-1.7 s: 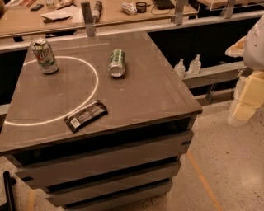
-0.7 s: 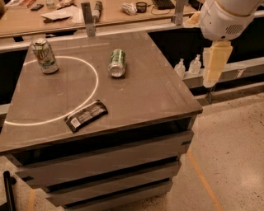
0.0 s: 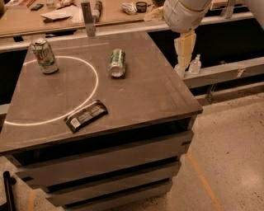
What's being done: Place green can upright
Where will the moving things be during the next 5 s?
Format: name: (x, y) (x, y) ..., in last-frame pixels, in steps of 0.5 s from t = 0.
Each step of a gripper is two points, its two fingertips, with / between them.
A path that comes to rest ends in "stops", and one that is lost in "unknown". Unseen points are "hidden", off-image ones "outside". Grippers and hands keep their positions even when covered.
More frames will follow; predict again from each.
robot gripper: (144, 19)/(183, 68) (140, 16)/(179, 64) (127, 13)/(169, 54) (111, 18)/(156, 50) (104, 27)/(149, 52) (101, 37)/(146, 57) (98, 47)/(143, 62) (100, 54)/(142, 65) (108, 61)/(140, 66) (108, 60)/(132, 64) (108, 53)/(129, 59)

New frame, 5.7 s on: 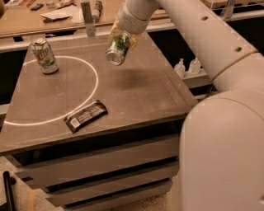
green can: (119, 48) (119, 46) (124, 48) (127, 49) (126, 46) (126, 42) (131, 35) (135, 31) (136, 32) (137, 29) (138, 30)
robot gripper: (110, 39)/(131, 50) (110, 37)/(132, 47) (113, 37)/(132, 46) (115, 37)/(130, 42) (113, 33)/(126, 35) (113, 29)/(125, 30) (118, 22)/(128, 21) (121, 18)/(130, 15) (121, 21)/(130, 15) (121, 23)/(129, 9) (122, 26)/(129, 9)

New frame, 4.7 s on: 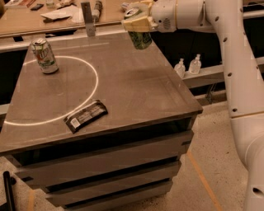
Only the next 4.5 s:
green can: (138, 28) (138, 32) (137, 38) (135, 45) (134, 50) (135, 55) (137, 61) (142, 65) stops
robot gripper: (122, 24)/(129, 7) (123, 28)/(129, 10) (123, 33)/(129, 17) (122, 39)/(128, 25) (122, 44)/(128, 31) (123, 49)/(130, 35) (124, 56)/(131, 40) (126, 64)/(140, 37) (130, 66)/(145, 35) (144, 69)/(157, 39)

